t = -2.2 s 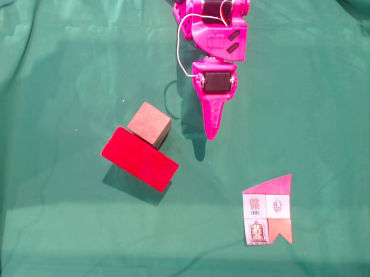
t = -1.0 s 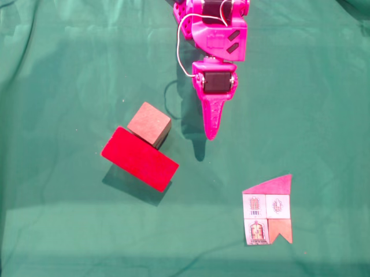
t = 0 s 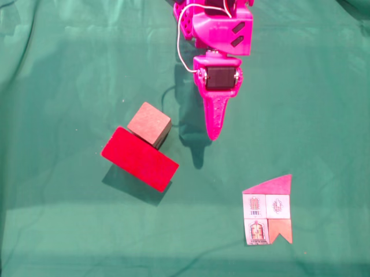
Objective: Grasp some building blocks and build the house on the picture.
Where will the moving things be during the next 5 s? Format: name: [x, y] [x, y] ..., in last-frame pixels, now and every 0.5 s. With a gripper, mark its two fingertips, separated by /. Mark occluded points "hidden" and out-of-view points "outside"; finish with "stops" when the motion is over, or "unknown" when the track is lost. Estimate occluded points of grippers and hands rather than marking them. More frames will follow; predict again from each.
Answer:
pink robot gripper: [213, 139]/[213, 136] [216, 153]/[216, 150] [217, 173]/[217, 169] [179, 199]/[181, 193] [150, 222]/[154, 213] [139, 230]/[143, 220] [137, 231]/[142, 220] [142, 224]/[146, 212] [147, 213]/[151, 200] [147, 212]/[151, 199] [145, 214]/[149, 202]

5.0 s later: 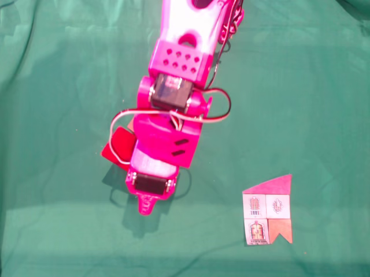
pink robot gripper: [145, 214]/[149, 202] [155, 181]/[159, 170] [155, 185]/[162, 157] [148, 187]/[159, 154] [141, 186]/[156, 151] [134, 184]/[152, 148] [129, 183]/[149, 149] [126, 180]/[147, 148] [125, 182]/[147, 151] stops

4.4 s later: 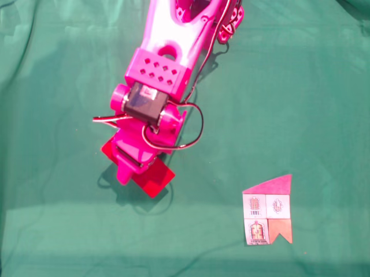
red roof block: [138, 162] [137, 162] [137, 162] [140, 163] [144, 167] [145, 168] [145, 167] [147, 166] [153, 157] [157, 145] [147, 140]
pink robot gripper: [124, 183]/[147, 152] [126, 182]/[147, 153] [128, 181]/[146, 153] [132, 183]/[149, 154] [136, 186]/[153, 157] [138, 188]/[154, 158] [138, 189]/[153, 158] [144, 189]/[153, 157] [159, 181]/[156, 147] [171, 163]/[157, 133] [167, 151]/[145, 128]

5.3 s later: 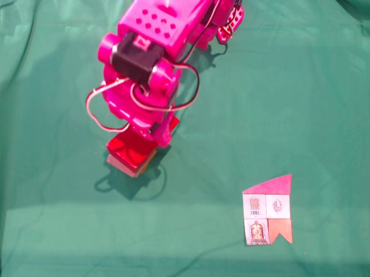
red roof block: [143, 137] [140, 136] [134, 145] [133, 142] [131, 139] [132, 141] stops
pink robot gripper: [165, 145]/[139, 126] [162, 146]/[135, 126] [157, 155]/[129, 134] [155, 152]/[128, 132] [154, 149]/[127, 129] [156, 149]/[126, 126] [159, 149]/[125, 122] [178, 140]/[144, 112] [202, 140]/[172, 109] [215, 155]/[200, 126] [210, 160]/[210, 145]

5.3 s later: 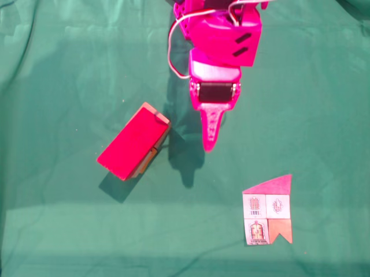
pink robot gripper: [208, 151]/[208, 144] [216, 137]/[215, 133] [218, 130]/[217, 126] [217, 126]/[216, 123] [215, 129]/[214, 126] [214, 132]/[213, 129] stops

